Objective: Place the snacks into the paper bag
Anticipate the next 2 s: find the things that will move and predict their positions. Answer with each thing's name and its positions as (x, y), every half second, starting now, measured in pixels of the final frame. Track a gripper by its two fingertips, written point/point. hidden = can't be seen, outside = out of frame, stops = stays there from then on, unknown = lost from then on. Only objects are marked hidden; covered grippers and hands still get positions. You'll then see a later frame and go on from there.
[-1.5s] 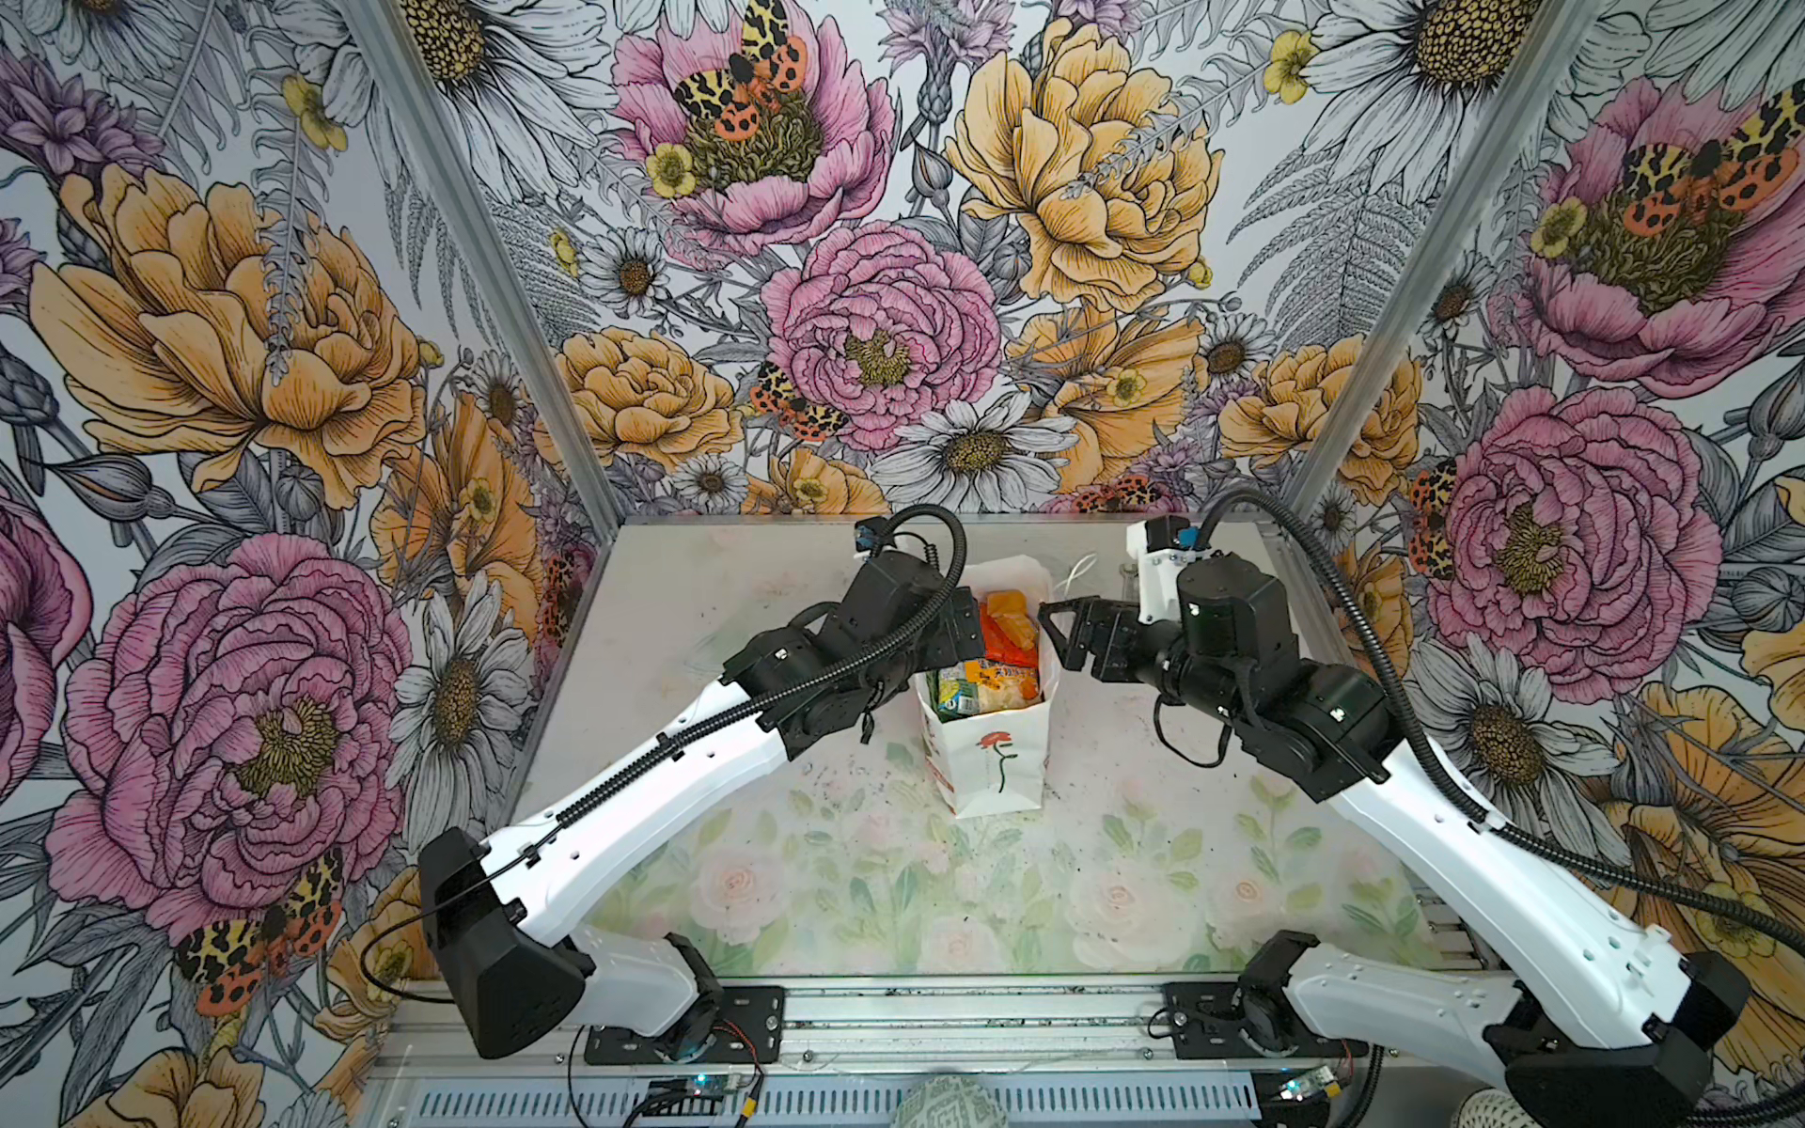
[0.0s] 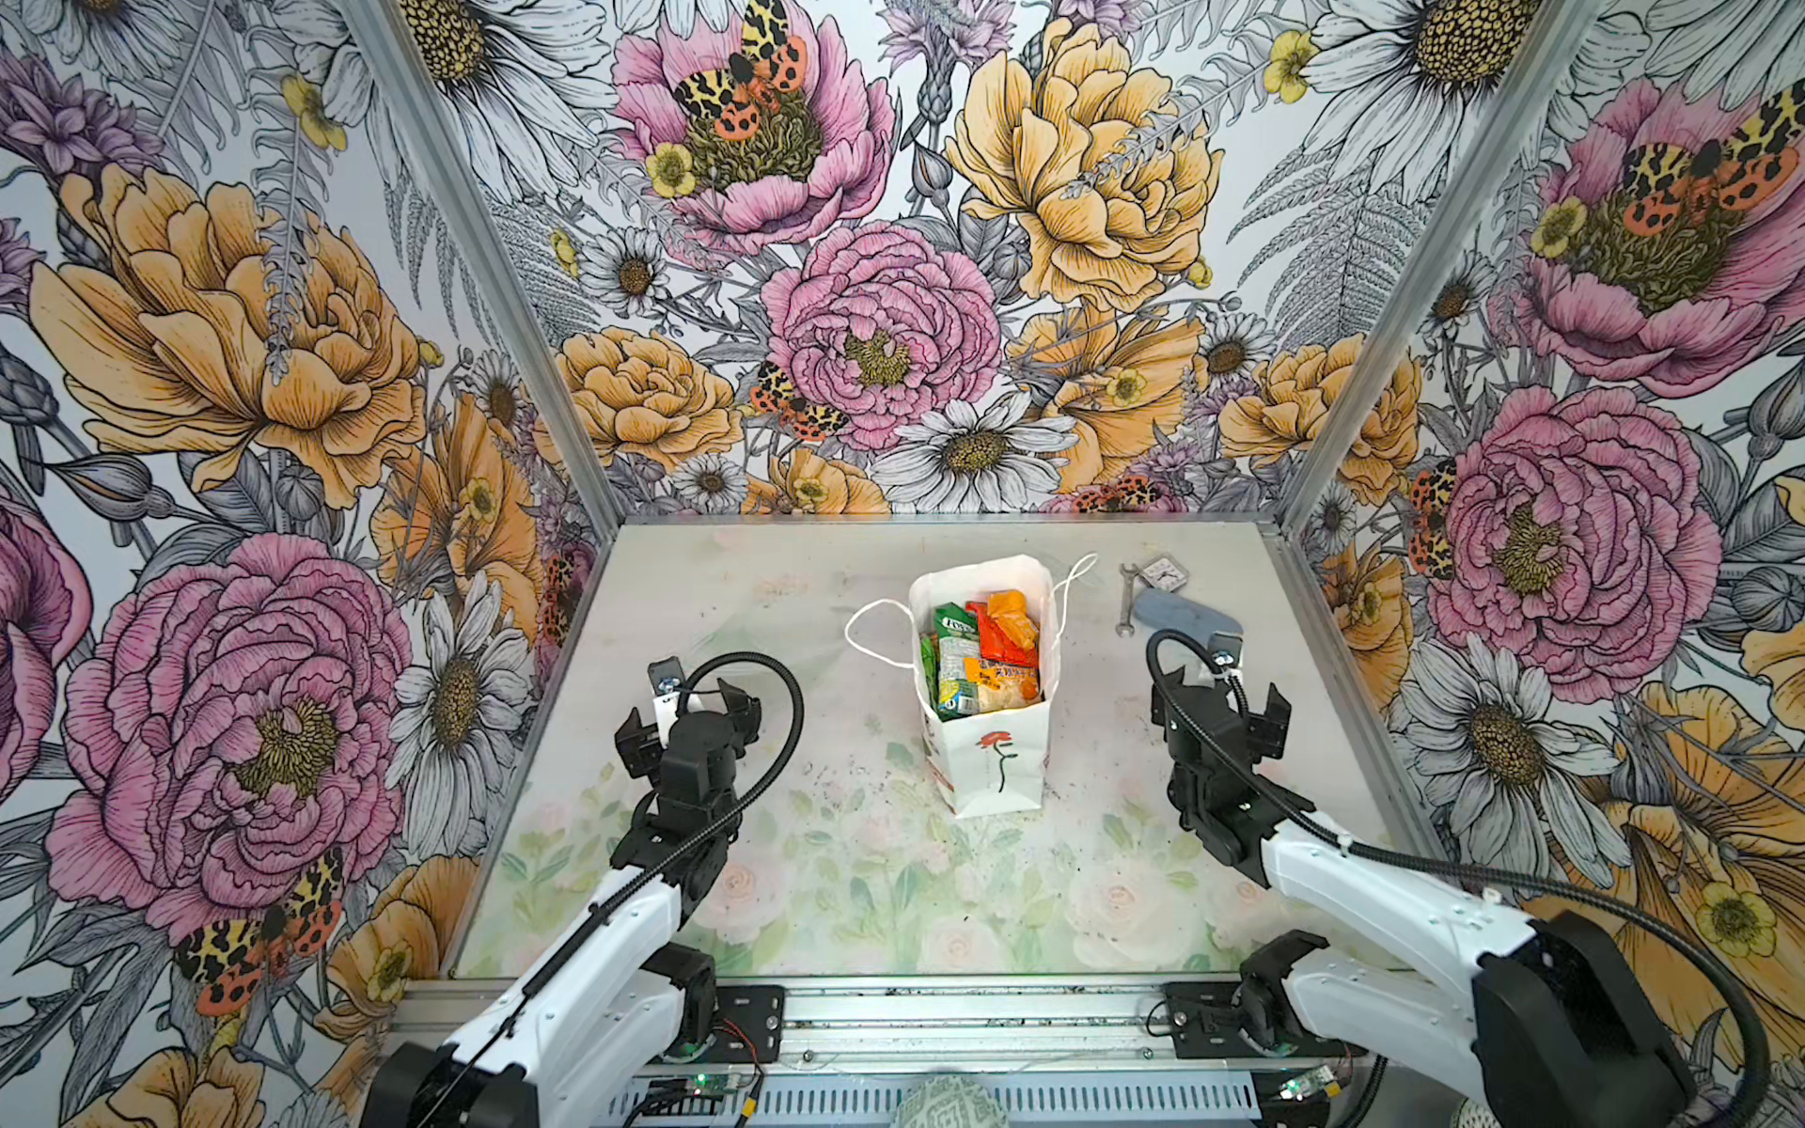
robot's left gripper: (642, 709)/(719, 685) (705, 658)/(775, 665) (677, 671)/(747, 665) (666, 661)/(736, 649) (666, 661)/(736, 649)

